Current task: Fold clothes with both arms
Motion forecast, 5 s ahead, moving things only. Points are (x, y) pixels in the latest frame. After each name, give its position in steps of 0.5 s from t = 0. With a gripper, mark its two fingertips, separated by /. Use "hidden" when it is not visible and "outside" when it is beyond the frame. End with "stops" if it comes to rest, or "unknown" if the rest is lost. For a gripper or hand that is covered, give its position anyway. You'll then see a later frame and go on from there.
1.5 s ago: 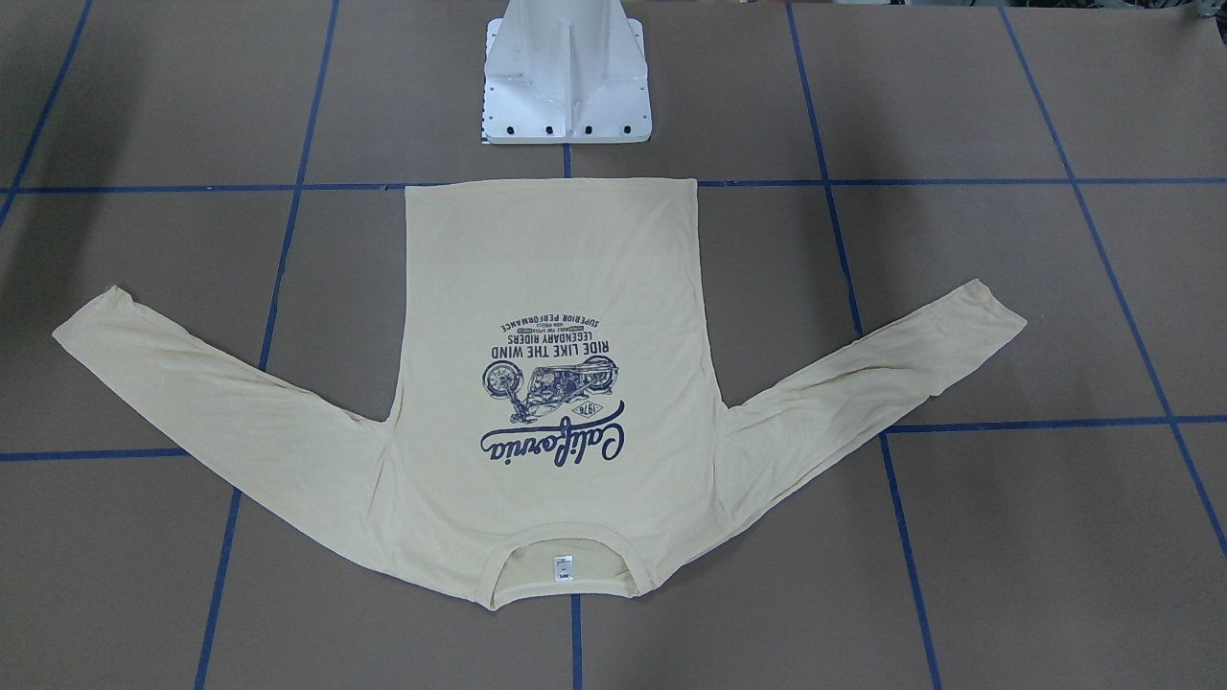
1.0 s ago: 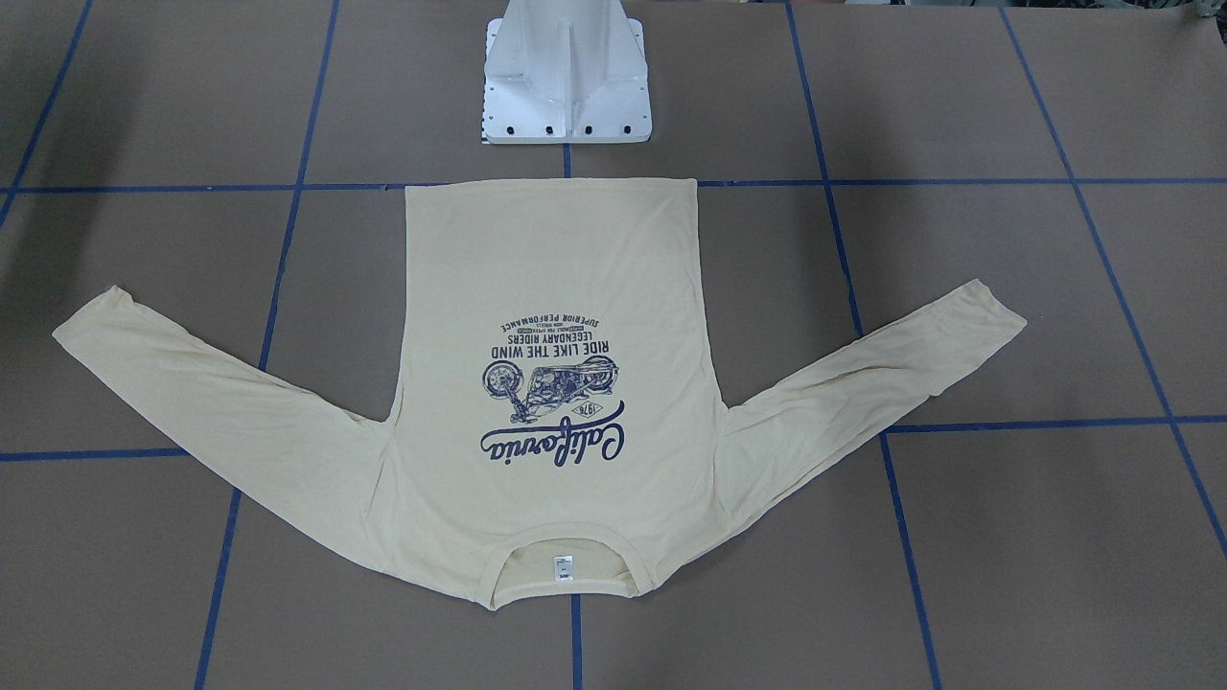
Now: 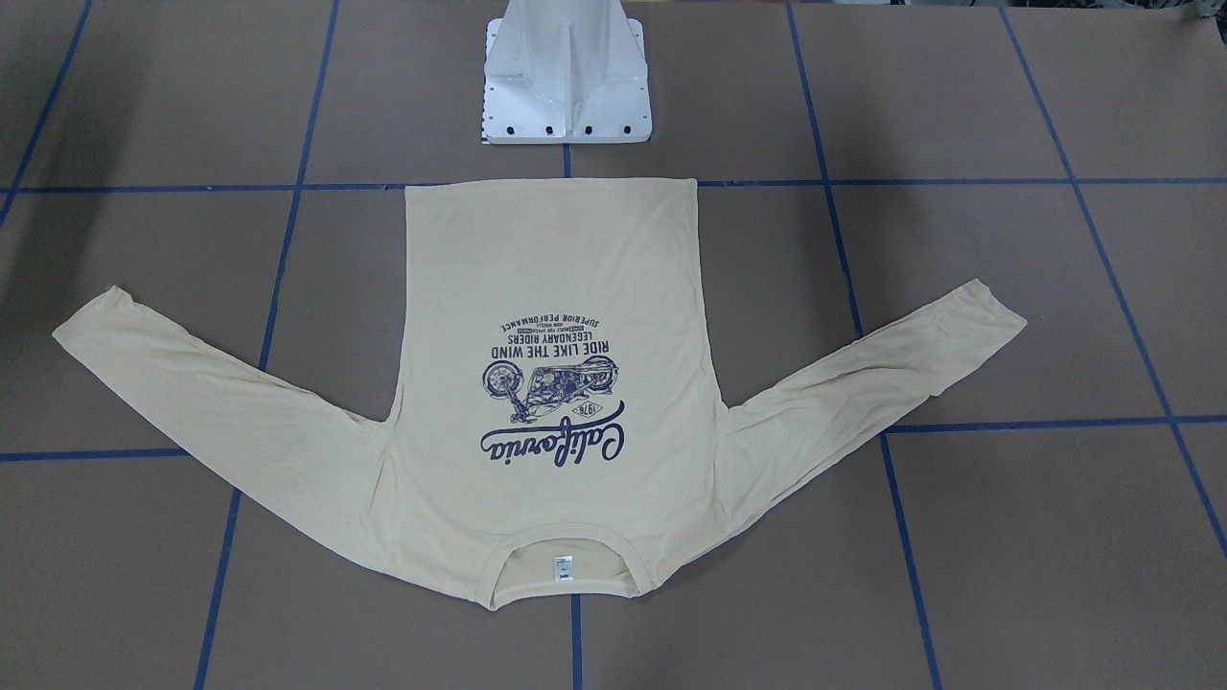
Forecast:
robot's right gripper: outside outside outside outside (13, 281)/outside (89, 319)/(26, 322) (103, 330)/(47, 332) (99, 334)/(58, 336) (98, 334)/(58, 336) (86, 336)/(80, 336) (118, 325)/(117, 325)

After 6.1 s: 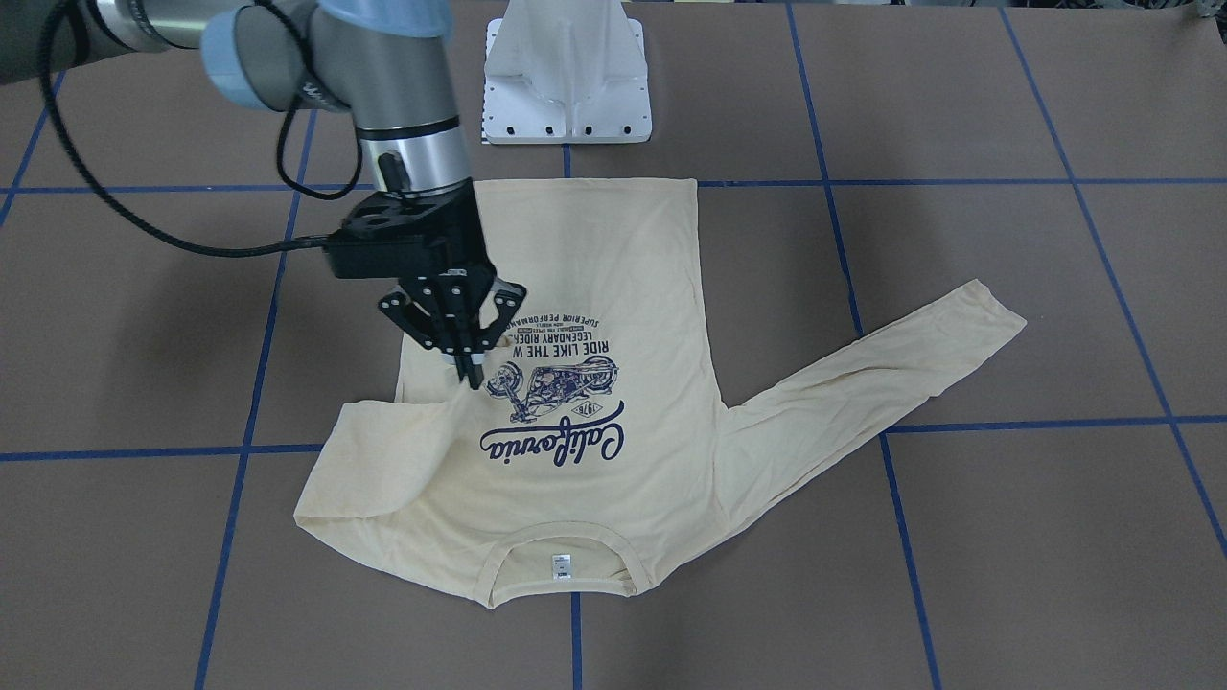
robot's left gripper: outside outside outside outside outside/(1152, 268) (1144, 319)/(1066, 287) (1093, 337)/(1025, 310) (1055, 338)/(1001, 315) (1034, 336)/(999, 321) (1029, 335)/(999, 323) (1017, 331)/(1001, 325)
robot's right gripper: (478, 389)/(476, 389) (664, 420)/(662, 420) (741, 407)/(724, 403) (765, 389)/(687, 366) (580, 403)/(489, 383) (258, 327)/(160, 331) (67, 282)/outside outside stops

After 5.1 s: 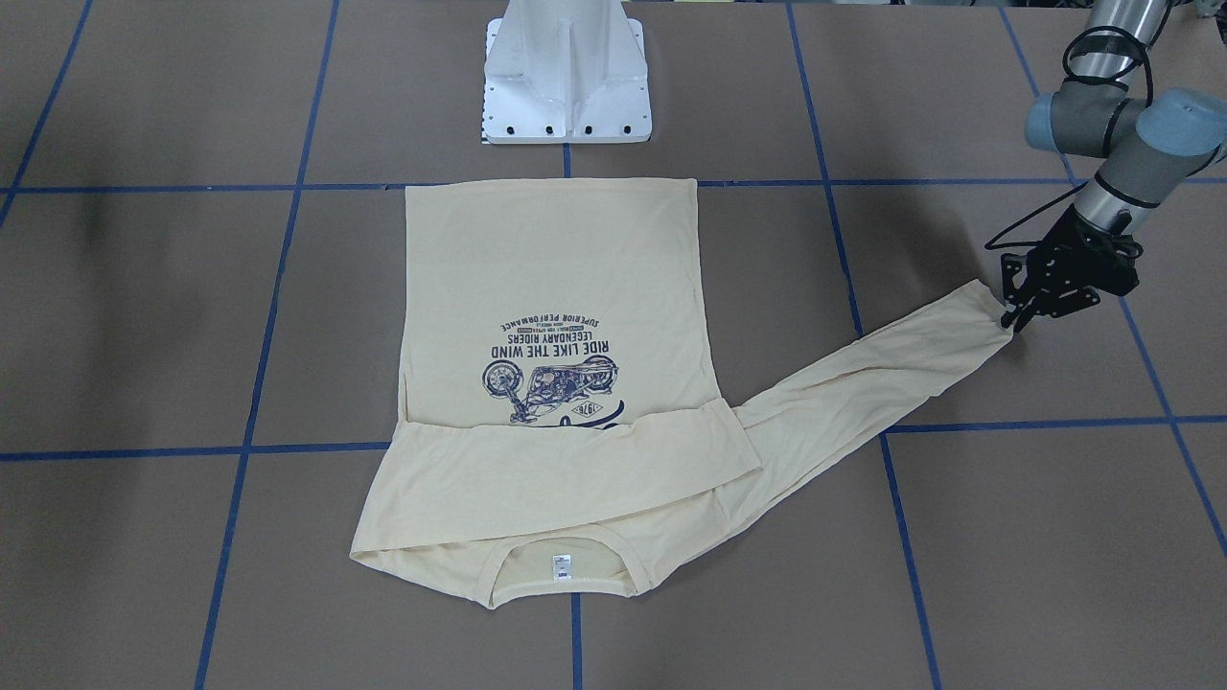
cream long-sleeve printed shirt: (592, 404) (588, 405) (583, 406) (573, 408) (562, 410) stops
robot's left gripper: (1014, 330)/(1000, 325) (989, 316)/(987, 315) (919, 317)/(918, 316) (722, 349)/(721, 349) (485, 409)/(483, 408) (425, 425)/(403, 426) (480, 406)/(405, 396) (667, 345)/(597, 321) (760, 267)/(696, 245) (741, 225)/(683, 212) (712, 202)/(673, 195)
robot's right gripper: outside outside outside outside outside outside (19, 273)/outside (214, 241)/(137, 243) (354, 200)/(287, 200) (380, 187)/(315, 186) (391, 187)/(325, 185)

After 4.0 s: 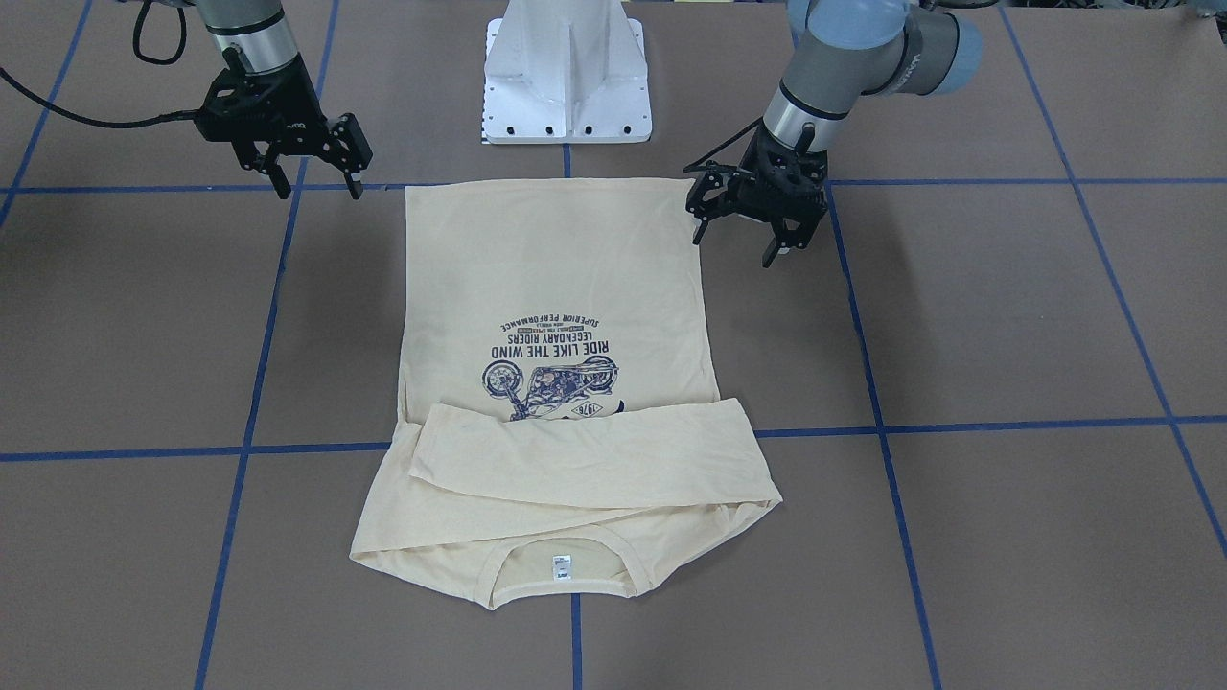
robot's left gripper: (760, 266)/(696, 244) (740, 224)/(683, 212) (711, 202)/(673, 194) (701, 188)/(669, 182) (696, 186)/(673, 182) (686, 184)/(685, 184) (683, 181)/(682, 180) stops
robot's right gripper: (355, 199)/(288, 199) (380, 187)/(315, 186) (391, 187)/(325, 186) (390, 188)/(325, 186) (389, 188)/(324, 186) (391, 191)/(326, 188) (420, 197)/(360, 192) (433, 183)/(388, 181) (433, 186)/(400, 186) (427, 195)/(398, 195) (417, 197)/(408, 197)

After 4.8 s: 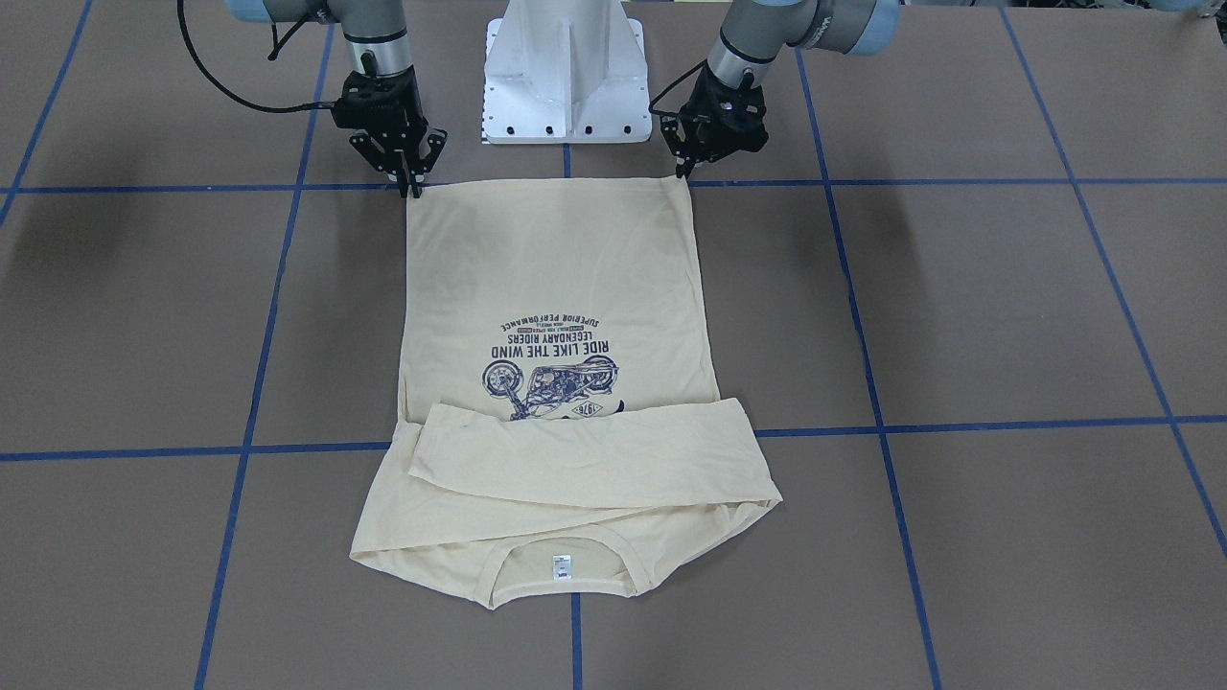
cream long-sleeve printed shirt: (558, 410) (564, 362) (570, 313) (577, 296) (585, 309) (589, 322) (591, 336) stops
robot's left gripper: (680, 177)/(679, 177) (678, 173)/(677, 173) (676, 102)/(675, 101) (700, 1)/(698, 0) (704, 100)/(702, 100) (735, 198)/(733, 197) (755, 315)/(754, 315) (791, 369)/(748, 364) (822, 317)/(753, 302) (767, 263)/(709, 249) (726, 256)/(691, 248)
robot's right gripper: (419, 197)/(406, 197) (415, 197)/(413, 197) (411, 151)/(409, 151) (399, 52)/(398, 53) (451, 166)/(449, 166) (435, 270)/(433, 270) (428, 348)/(426, 347) (443, 392)/(409, 385) (430, 367)/(356, 360) stops

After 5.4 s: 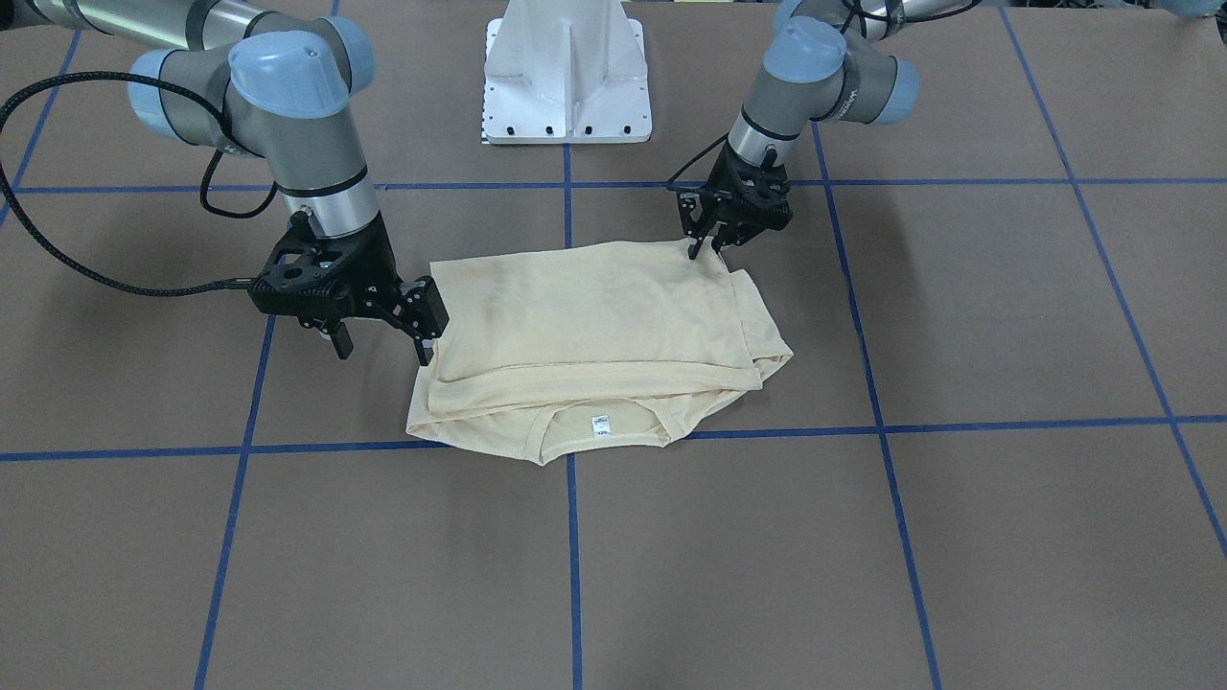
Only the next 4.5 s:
cream long-sleeve printed shirt: (592, 345) (627, 367) (662, 388) (686, 451) (700, 472) (706, 481) stops
robot's left gripper: (706, 261)/(691, 257) (718, 271)/(717, 271) (811, 390)/(809, 390) (811, 563)/(809, 563) (899, 624)/(851, 613) (966, 531)/(882, 505) (927, 413)/(858, 391) (823, 360)/(772, 344) (788, 343)/(752, 332) (795, 338)/(759, 328)
robot's right gripper: (426, 362)/(352, 357) (427, 362)/(353, 356) (429, 361)/(356, 355) (434, 358)/(361, 352) (445, 355)/(373, 348) (523, 342)/(456, 328) (599, 341)/(539, 321) (613, 334)/(575, 320) stops

